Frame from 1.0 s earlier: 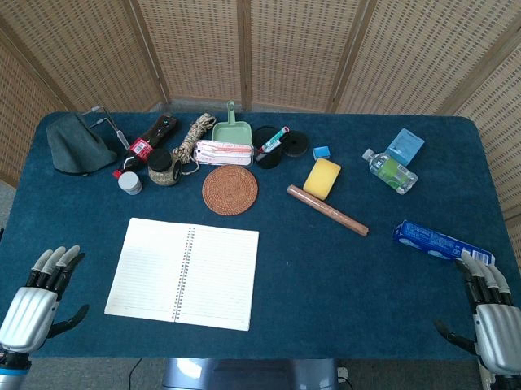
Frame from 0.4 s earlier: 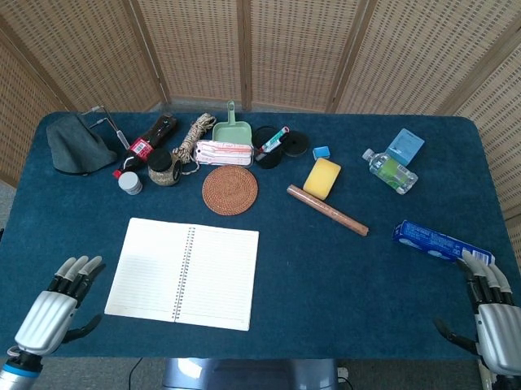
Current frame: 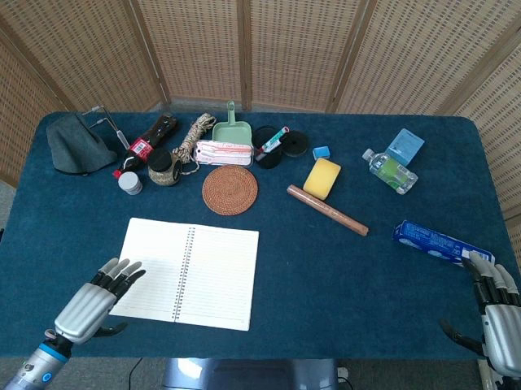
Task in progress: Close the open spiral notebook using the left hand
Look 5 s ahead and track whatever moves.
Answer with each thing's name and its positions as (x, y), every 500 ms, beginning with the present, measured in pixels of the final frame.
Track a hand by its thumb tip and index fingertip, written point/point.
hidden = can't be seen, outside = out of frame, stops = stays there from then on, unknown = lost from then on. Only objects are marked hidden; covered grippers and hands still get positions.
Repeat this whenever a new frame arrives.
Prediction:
white spiral notebook: (185, 273) (185, 273) (185, 273) (181, 275) (171, 282) (169, 283) (169, 283) (167, 285) (161, 293) (156, 302) (155, 304)
left hand: (126, 324)/(145, 271) (144, 323)/(176, 274) (161, 323)/(198, 280) (154, 334)/(192, 292) (133, 353)/(174, 309) (124, 358)/(164, 311) (105, 345)/(140, 297) (91, 358)/(126, 309) (78, 379)/(116, 334) (75, 388)/(113, 352) (78, 385)/(115, 350)
right hand: (441, 322)/(462, 258) (441, 322)/(462, 259) (437, 321)/(459, 259) (438, 321)/(460, 259) (435, 322)/(457, 260) (433, 322)/(454, 262) (432, 322)/(452, 262) (431, 324)/(450, 263) stops

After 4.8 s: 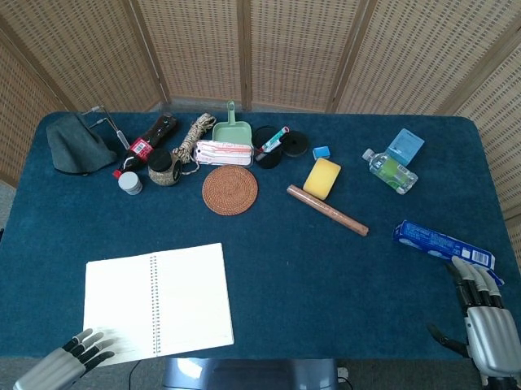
white spiral notebook: (155, 304) (155, 304) (156, 304) (157, 302) (161, 299) (157, 294) (151, 291) (169, 291) (183, 292) (190, 292) (190, 292)
left hand: (76, 388)/(114, 353) (83, 377)/(117, 344) (90, 366)/(122, 336) (101, 359)/(131, 334) (104, 352)/(116, 343) (91, 333)/(98, 327) (89, 325)/(96, 323) (129, 331)/(138, 335) (158, 325)/(180, 324) (162, 308)/(192, 293) (147, 291)/(174, 263)

